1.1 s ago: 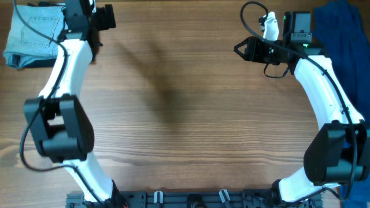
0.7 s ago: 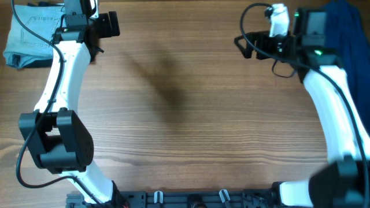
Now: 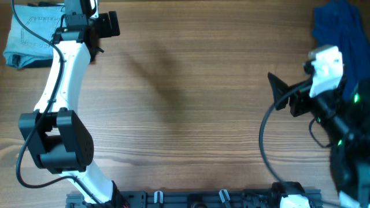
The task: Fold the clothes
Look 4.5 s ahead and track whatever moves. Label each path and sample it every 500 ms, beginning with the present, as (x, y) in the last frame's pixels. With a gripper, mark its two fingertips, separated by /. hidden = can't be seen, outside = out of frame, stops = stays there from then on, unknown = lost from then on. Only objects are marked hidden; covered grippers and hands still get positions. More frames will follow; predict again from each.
robot's left gripper: (84, 23)/(114, 21) (84, 23)/(114, 21) (84, 23)/(114, 21) (84, 23)/(114, 21) (89, 13)/(122, 13) (73, 71)/(109, 70) (96, 105)/(127, 109) (96, 107)/(127, 110) stops
robot's right gripper: (270, 74)/(309, 58) (255, 109)/(287, 100) (252, 111)/(283, 103) stops

